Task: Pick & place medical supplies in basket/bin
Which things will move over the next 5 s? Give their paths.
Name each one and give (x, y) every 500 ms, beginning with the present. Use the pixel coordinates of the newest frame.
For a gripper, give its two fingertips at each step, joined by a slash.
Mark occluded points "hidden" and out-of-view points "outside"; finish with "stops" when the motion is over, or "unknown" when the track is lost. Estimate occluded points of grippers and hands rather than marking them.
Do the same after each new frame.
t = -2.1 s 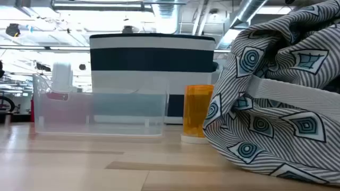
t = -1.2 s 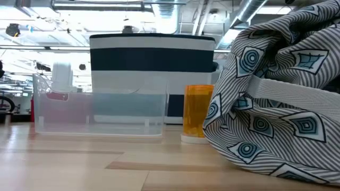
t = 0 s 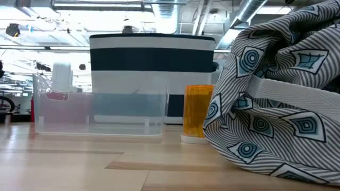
black robot gripper: outside outside outside outside outside outside (258, 13)/(265, 21) (247, 36)/(257, 43) (231, 72)/(247, 77) (228, 98)/(245, 103) (229, 110)/(246, 115)

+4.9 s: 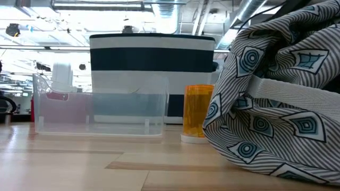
green bandage roll: hidden hidden hidden hidden hidden hidden hidden (155, 6) (136, 22) (143, 40) (149, 52)
black robot gripper: (228, 109)/(245, 114) (231, 114)/(247, 118) (234, 116)/(245, 119) (234, 109)/(245, 112) outside outside outside outside (132, 13)/(132, 34) (135, 32)/(142, 55) (138, 44)/(151, 68)

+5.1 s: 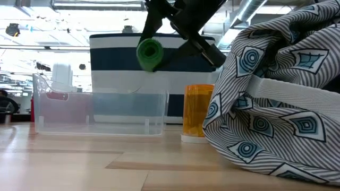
green bandage roll: (150, 55) (102, 114) (90, 117) stops
purple bandage roll: hidden hidden hidden hidden hidden hidden hidden hidden (197, 118) (194, 118) (202, 92)
black robot gripper: (138, 47)/(153, 71) (145, 47)/(167, 65) (173, 57)/(196, 66) (209, 78)/(232, 80) (230, 92)/(252, 93) (224, 102)/(243, 104) (215, 110)/(232, 113) (211, 113)/(222, 118) (208, 114)/(214, 119) (207, 113)/(209, 119) (216, 86)/(218, 92)

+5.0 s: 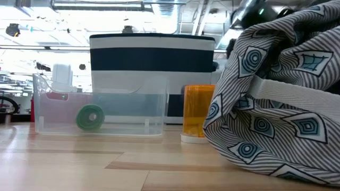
purple bandage roll: (202, 92) (207, 30) (174, 13) (150, 47) (135, 65) (138, 77) (139, 96) (141, 114) (140, 118) stops
black robot gripper: (216, 86)/(218, 92) (221, 22)/(223, 27) (189, 0)/(193, 3) (155, 24)/(162, 30) (135, 46)/(144, 49) (145, 47)/(155, 50) (161, 30)/(178, 37) (177, 13)/(201, 24) outside outside outside

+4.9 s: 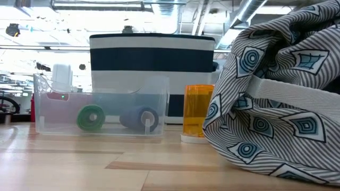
red bandage roll: hidden hidden hidden hidden hidden hidden hidden hidden (189, 6) (128, 26) (122, 54)
black robot gripper: outside outside outside outside outside outside outside outside outside (123, 12)/(142, 32) (119, 22)/(138, 44)

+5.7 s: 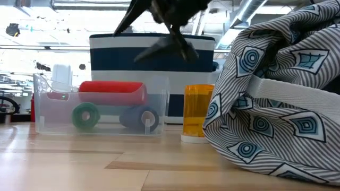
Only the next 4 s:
green bandage roll: (86, 116) (90, 117) (92, 117) (94, 117) stops
red bandage roll: (113, 93) (122, 97) (124, 98) stops

